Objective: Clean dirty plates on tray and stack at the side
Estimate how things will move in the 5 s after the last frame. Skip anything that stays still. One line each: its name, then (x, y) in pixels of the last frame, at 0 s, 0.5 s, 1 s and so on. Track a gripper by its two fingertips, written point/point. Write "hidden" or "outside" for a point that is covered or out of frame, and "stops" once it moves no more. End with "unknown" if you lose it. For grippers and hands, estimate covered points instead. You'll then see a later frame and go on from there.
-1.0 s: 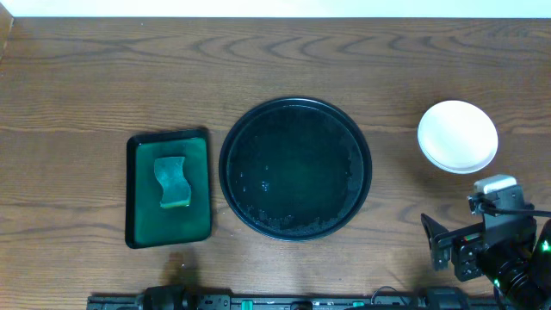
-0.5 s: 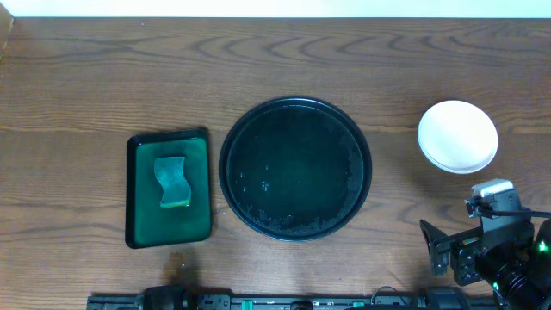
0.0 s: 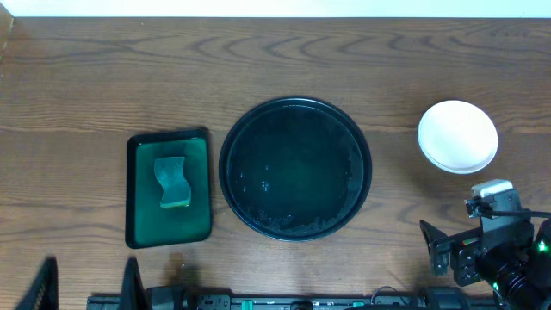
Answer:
robot's left gripper: (52, 247)/(128, 246) (112, 175)/(176, 189) (152, 161)/(201, 176) (163, 161)/(207, 175) (177, 174)/(212, 182) (155, 180)/(186, 173) (151, 182)/(182, 172) stops
robot's right gripper: (422, 223)/(479, 206) (422, 223)/(479, 206) (422, 223)/(479, 206) (422, 223)/(479, 206) (422, 224)/(479, 206) (422, 224)/(479, 206) (422, 224)/(479, 206) (422, 224)/(479, 206) (422, 224)/(479, 206) (427, 201)/(488, 184) (398, 183)/(454, 162)

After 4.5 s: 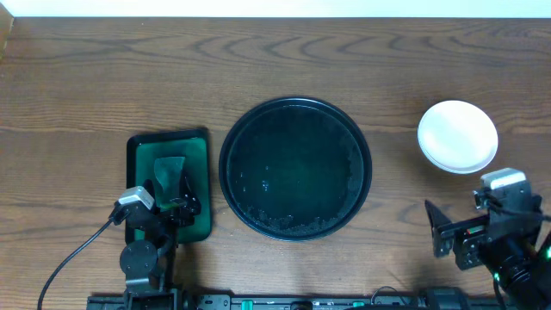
robot's right gripper: (427, 201)/(488, 184) (398, 183)/(454, 162) (397, 179)/(450, 161) (390, 178)/(436, 167) (387, 183)/(430, 173) stops

